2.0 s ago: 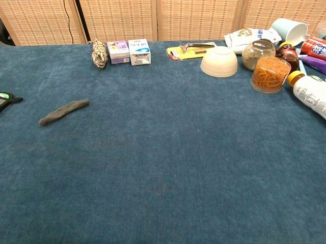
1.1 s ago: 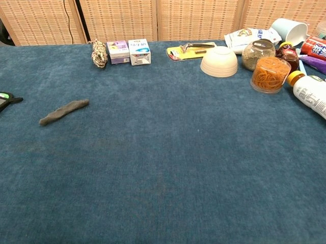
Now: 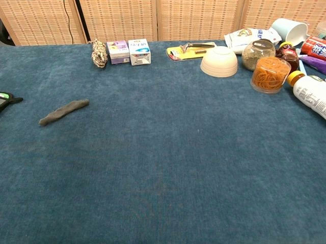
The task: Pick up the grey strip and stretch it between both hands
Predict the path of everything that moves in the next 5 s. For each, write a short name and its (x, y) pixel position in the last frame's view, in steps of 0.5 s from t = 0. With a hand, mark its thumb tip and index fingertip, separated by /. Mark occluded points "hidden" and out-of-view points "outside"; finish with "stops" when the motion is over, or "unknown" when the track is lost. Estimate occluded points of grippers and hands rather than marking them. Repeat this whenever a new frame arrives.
grey clay strip: (64, 111) (64, 111) (64, 111) (64, 111) (63, 110) (64, 110) (67, 110) (67, 109) (65, 105) (61, 85) (70, 58)
left robot hand: outside (21, 111)/(27, 102) (38, 121)/(44, 112) (43, 124)/(47, 115) (44, 126)/(49, 116) (46, 126)/(50, 117) (49, 121)/(54, 116) (48, 115)/(54, 113) (41, 99)/(47, 100) (35, 72)/(42, 76) (44, 42)/(52, 48)

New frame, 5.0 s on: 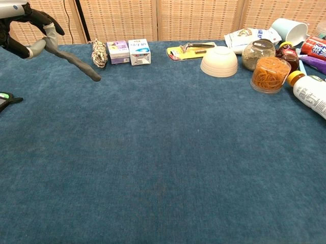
grey clay strip: (70, 58) (87, 42) (112, 30) (132, 28) (152, 32) (166, 37) (175, 40) (182, 40) (188, 43) (192, 44) (193, 44)
left robot hand: (44, 42)/(52, 48) (61, 20)/(70, 29) (86, 4)/(94, 13) (108, 0)/(115, 9) (130, 2)/(137, 12) (146, 5)/(152, 17) (157, 8)/(162, 20) (165, 9)/(170, 21) (172, 11)/(177, 23) (177, 12)/(182, 23) (179, 13)/(183, 25)
right robot hand: outside outside (290, 62)/(270, 48) (256, 72)/(239, 59) (228, 81)/(215, 66) (209, 85)/(201, 69) (203, 83)/(198, 69) (201, 81)/(197, 69) (199, 81)/(195, 69) (196, 83)/(192, 71) (195, 83)/(193, 72)

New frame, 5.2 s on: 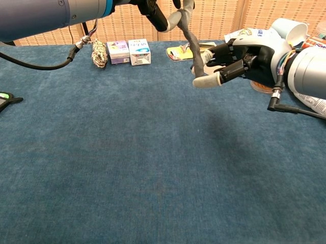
grey clay strip: (194, 44) (195, 44) (195, 43) (195, 43) (192, 43) (188, 41) (186, 36) (185, 30) (186, 28) (183, 27) (176, 30)
left robot hand: (180, 14)/(184, 25) (180, 15)/(184, 27) (180, 16)/(184, 27) (178, 15)/(182, 26) (175, 13)/(179, 24) (170, 6)/(174, 17) outside outside outside outside outside
right robot hand: (195, 83)/(194, 73) (195, 80)/(194, 73) (196, 78)/(195, 73) (197, 77)/(195, 72) (198, 76)/(196, 73) (200, 76)/(198, 73) (206, 74)/(203, 72) (214, 71)/(210, 71) (221, 71)/(217, 71) (228, 72)/(225, 71) (235, 73)/(231, 72)

